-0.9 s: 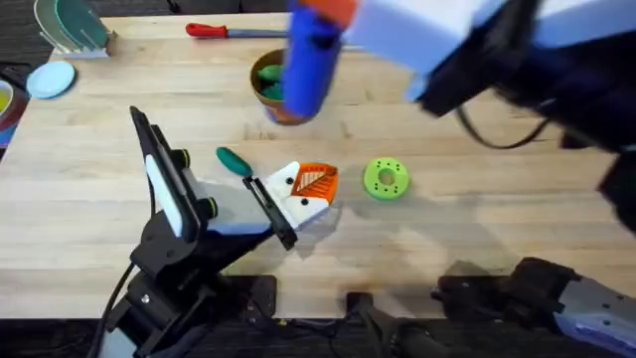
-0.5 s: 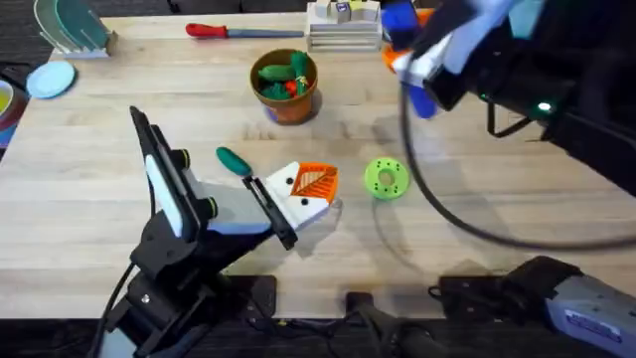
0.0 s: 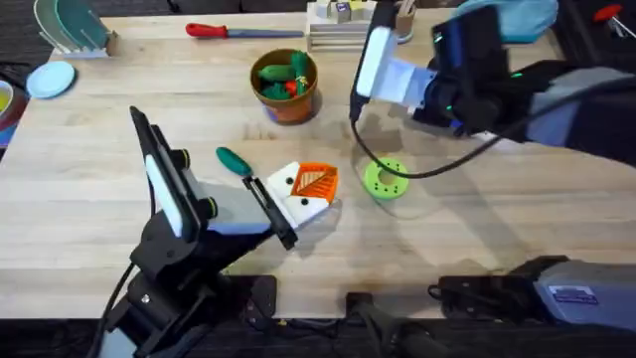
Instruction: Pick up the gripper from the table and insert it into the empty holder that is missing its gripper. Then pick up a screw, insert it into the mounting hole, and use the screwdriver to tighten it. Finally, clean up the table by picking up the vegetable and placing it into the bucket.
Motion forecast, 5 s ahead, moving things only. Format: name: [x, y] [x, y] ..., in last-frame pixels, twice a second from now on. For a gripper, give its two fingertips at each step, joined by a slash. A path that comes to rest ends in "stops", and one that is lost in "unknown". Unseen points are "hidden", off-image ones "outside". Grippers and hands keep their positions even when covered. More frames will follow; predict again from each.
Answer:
dark green toy cucumber: [234, 161] [234, 161] [234, 161] [234, 161] [234, 161] hidden [234, 161] [233, 161] [228, 163] [218, 140] [237, 85]
left gripper: [336, 169]/[338, 173] [336, 169]/[338, 173] [336, 169]/[338, 173] [321, 152]/[352, 188] [240, 117]/[302, 137] [233, 117]/[290, 126] [200, 163]/[250, 135] [204, 179]/[248, 149] [214, 176]/[243, 158] [211, 150]/[234, 138] [230, 89]/[252, 79]
right gripper: [426, 114]/[432, 97] [423, 128]/[431, 100] [412, 125]/[424, 89] [401, 98]/[406, 86] [392, 80]/[394, 75] [389, 76]/[391, 71] stops

